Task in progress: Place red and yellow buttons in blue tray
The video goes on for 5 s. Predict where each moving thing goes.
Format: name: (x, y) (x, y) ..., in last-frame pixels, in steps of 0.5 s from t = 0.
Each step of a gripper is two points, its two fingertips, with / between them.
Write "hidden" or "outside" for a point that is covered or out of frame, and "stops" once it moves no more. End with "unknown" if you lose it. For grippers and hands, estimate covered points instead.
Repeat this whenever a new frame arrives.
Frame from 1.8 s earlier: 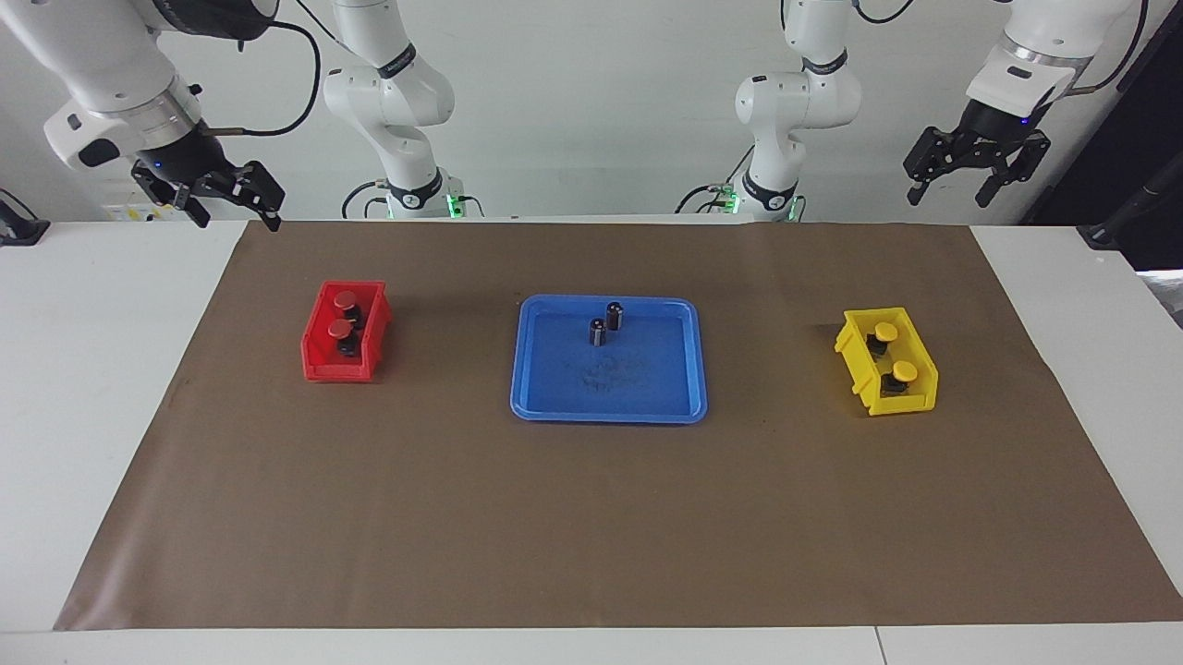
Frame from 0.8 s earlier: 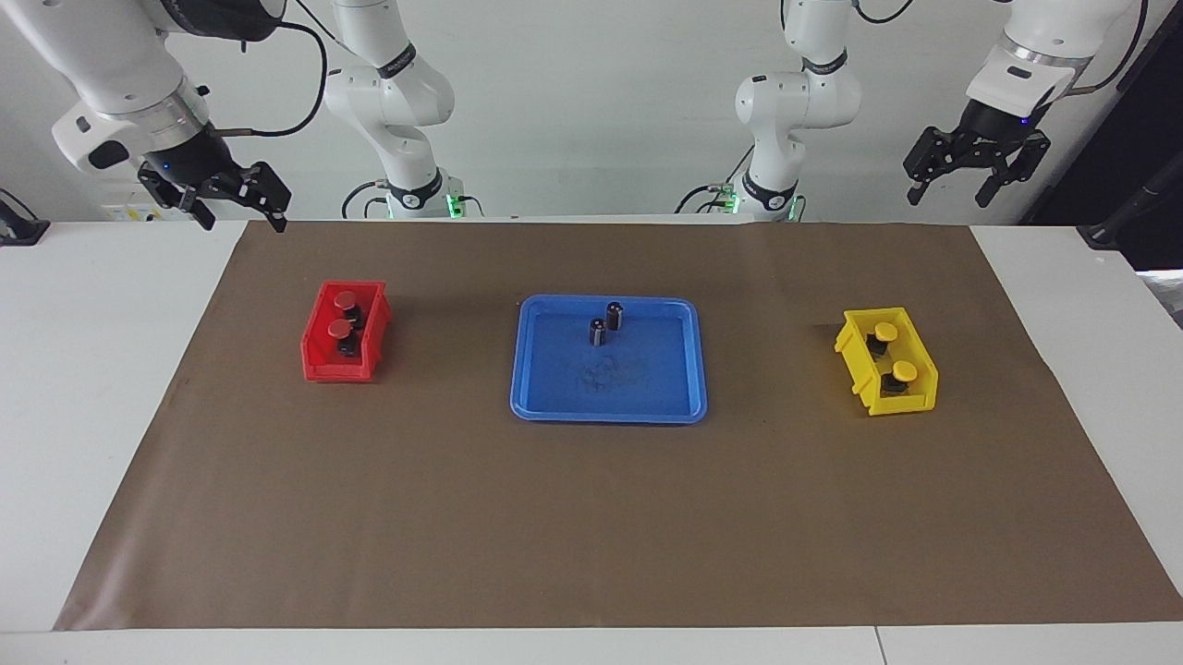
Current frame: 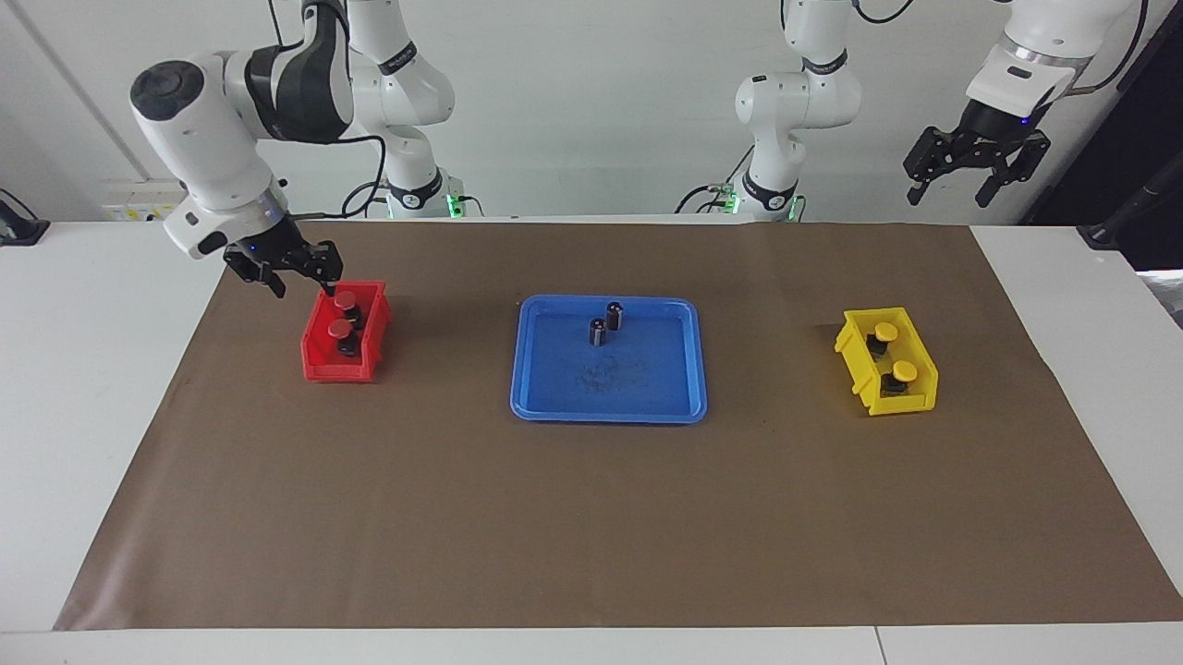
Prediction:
red push button: (344, 336) (344, 336) (344, 336) (344, 336) (344, 336) (342, 332) (332, 315) (404, 313) (576, 352) (592, 371) (601, 365)
robot's left gripper: (918, 200)/(982, 201) (918, 200)/(982, 201) (918, 200)/(982, 201) (918, 200)/(982, 201) (918, 200)/(982, 201) (918, 200)/(982, 201) (918, 200)/(982, 201) (918, 200)/(982, 201) (913, 197)/(977, 198) (918, 192)/(978, 191) (896, 284)/(950, 280)
robot's right gripper: (284, 294)/(331, 294) (315, 326)/(355, 324) (324, 330)/(359, 327) (321, 333)/(356, 329) (324, 333)/(357, 329) (331, 334)/(353, 331) (310, 313)/(334, 310) (398, 303)/(425, 301) (567, 349)/(591, 350) (581, 365)/(604, 366) (591, 357)/(614, 358)

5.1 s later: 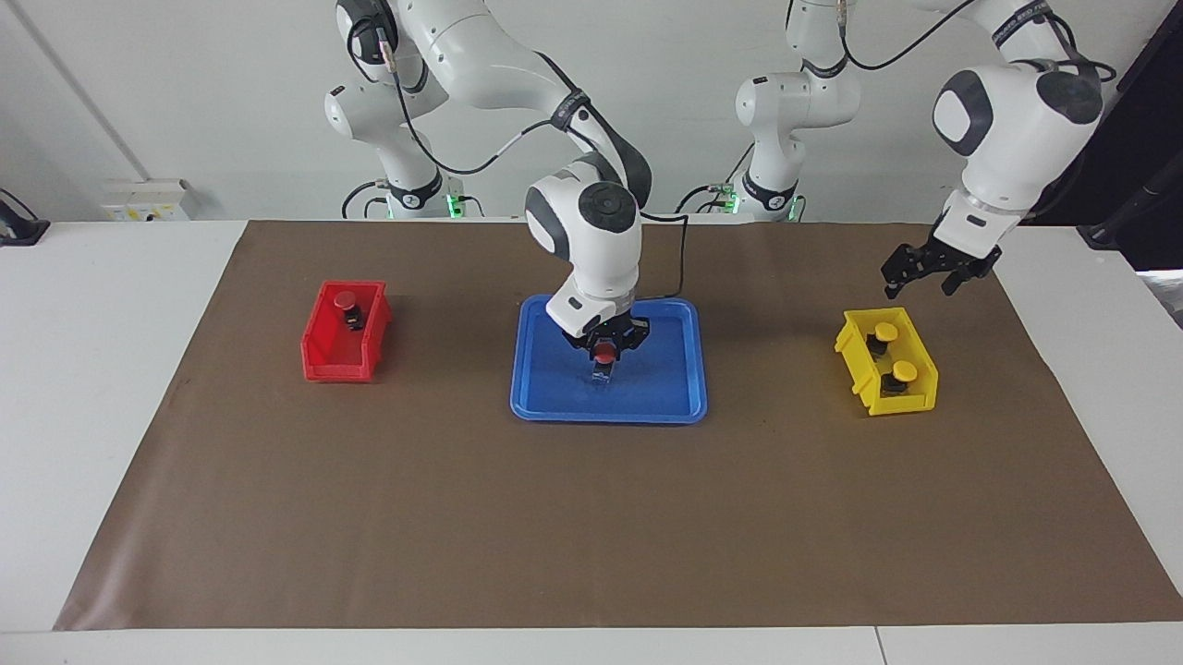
yellow push button: (882, 338) (882, 338) (882, 338) (882, 338) (882, 338) (892, 328) (869, 313) (691, 343) (654, 364) stops
robot's left gripper: (894, 295)/(947, 291) (880, 347)/(924, 343) (880, 343)/(916, 339) (872, 336)/(908, 332) (872, 335)/(902, 332) (880, 334)/(901, 332) (878, 298)/(902, 295) (667, 338)/(689, 335) (642, 364)/(664, 361) (629, 349)/(676, 342) (757, 356)/(810, 347)
robot's right gripper: (593, 357)/(615, 358) (584, 358)/(621, 359) (518, 340)/(561, 342) (351, 291)/(393, 288) (320, 287)/(359, 283) (327, 299)/(363, 293) (324, 305)/(360, 299) (330, 307)/(363, 301) (334, 307)/(362, 302) (339, 306)/(360, 302) (322, 295)/(345, 290)

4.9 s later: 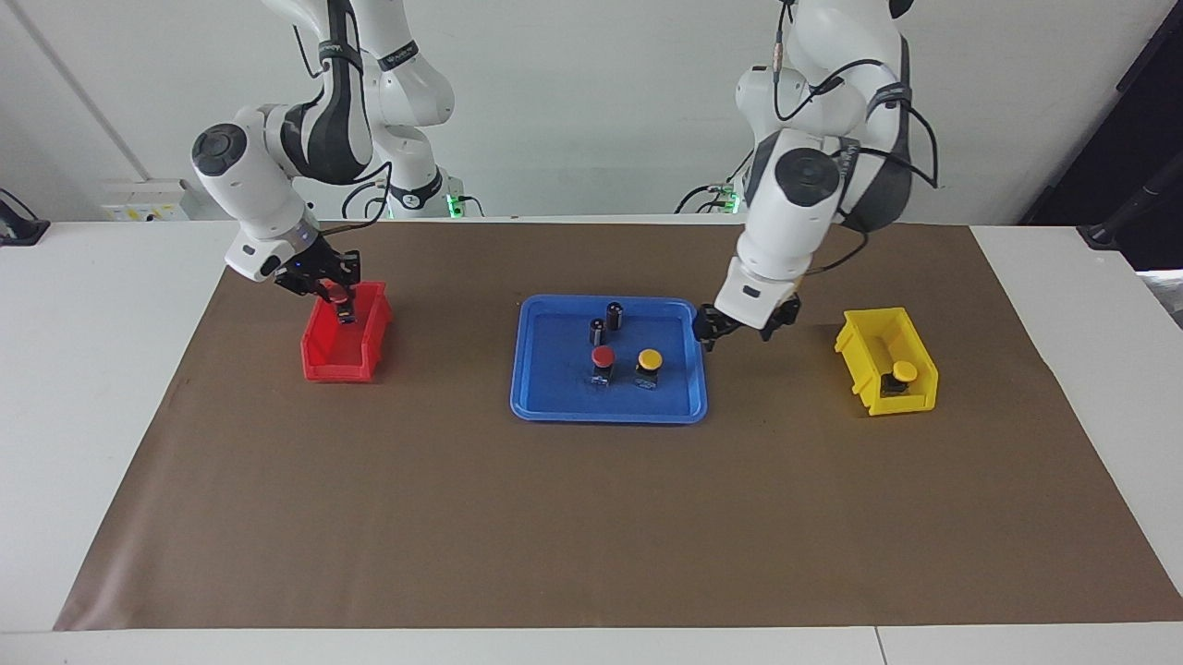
red push button: (342, 305) (411, 310) (490, 341) (536, 364) (545, 364) stops
yellow push button: (898, 377) (898, 377) (898, 377) (898, 377) (898, 377) (900, 375) (924, 346) (739, 351) (702, 366) (688, 367) (683, 368)
robot's left gripper: (710, 348)/(762, 338) (852, 365)/(905, 360) (904, 376)/(954, 372) (899, 380)/(936, 377) (891, 378)/(927, 375) (896, 378)/(917, 376) (923, 343)/(948, 341) (730, 349)/(753, 344) (694, 364)/(715, 360) (675, 366)/(696, 362) (675, 369)/(696, 365)
robot's right gripper: (330, 300)/(352, 295) (350, 287)/(375, 282) (506, 338)/(530, 337) (527, 360)/(550, 359) (538, 356)/(560, 355) (539, 361)/(560, 360) (524, 360)/(568, 358) (408, 305)/(467, 310) (287, 240)/(351, 247) (234, 228)/(301, 234) (218, 229)/(284, 233)

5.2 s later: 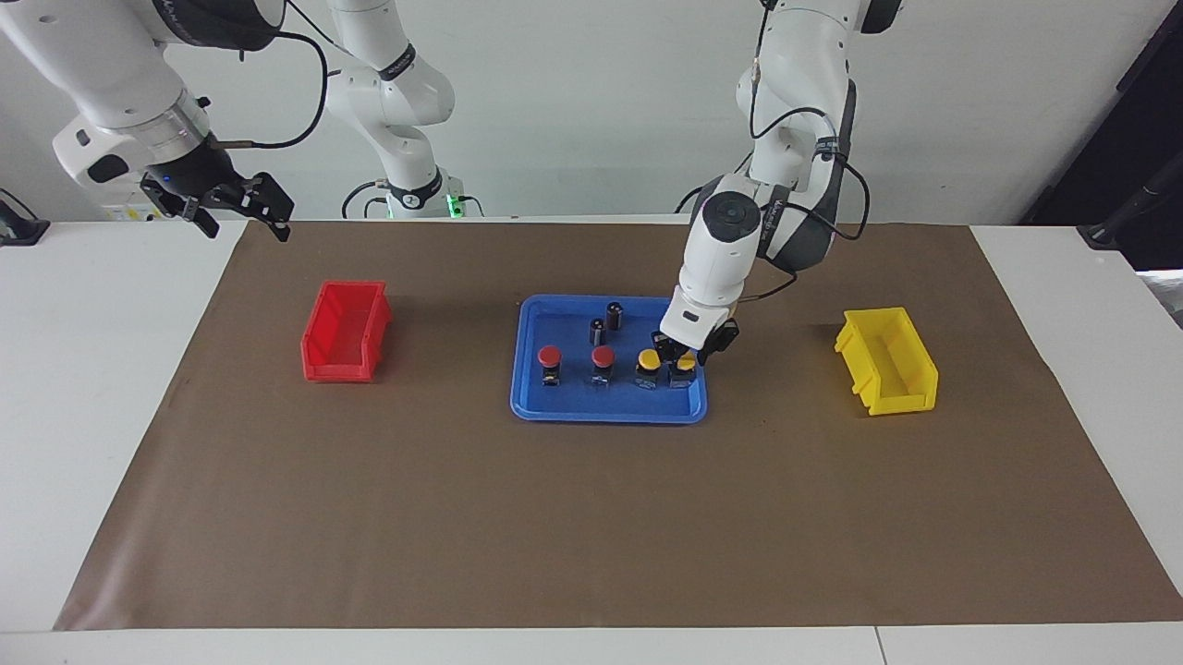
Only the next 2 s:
robot's left gripper: (673, 370)/(698, 365) (676, 361)/(713, 353) (743, 328)/(799, 318) (873, 276)/(934, 273) (891, 247)/(952, 247)

